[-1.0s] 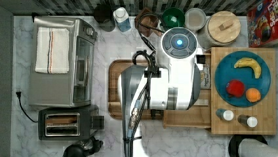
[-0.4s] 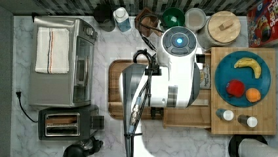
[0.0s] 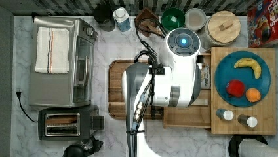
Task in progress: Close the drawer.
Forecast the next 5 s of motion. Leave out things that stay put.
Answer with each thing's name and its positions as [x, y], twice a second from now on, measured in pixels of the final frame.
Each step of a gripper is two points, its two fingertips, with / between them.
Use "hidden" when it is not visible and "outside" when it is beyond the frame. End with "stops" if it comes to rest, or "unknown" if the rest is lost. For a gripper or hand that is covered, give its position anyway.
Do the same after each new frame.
wooden drawer with black handle: [189, 90] [189, 90] [189, 90] [189, 90] [189, 90] [189, 90] [196, 90] [206, 90] [216, 90] [229, 91] [234, 91]
bag of potato chips: [192, 78] [192, 78] [192, 78] [192, 78] [192, 78] [192, 78] [200, 78] [209, 79] [219, 79] hidden hidden
pale wooden block: [196, 102] [196, 102] [196, 102] [196, 102] [196, 102] [196, 102] [204, 102] [213, 103] hidden hidden hidden
gripper: [169, 79]/[157, 69] [161, 76]/[144, 64] [138, 85]/[131, 82] [136, 86]/[132, 86] [141, 86]/[137, 86] [149, 85]/[146, 85] [160, 78]/[156, 78] [170, 79]/[167, 79] [181, 81]/[177, 82] [195, 82]/[191, 83] [200, 83]/[196, 84]

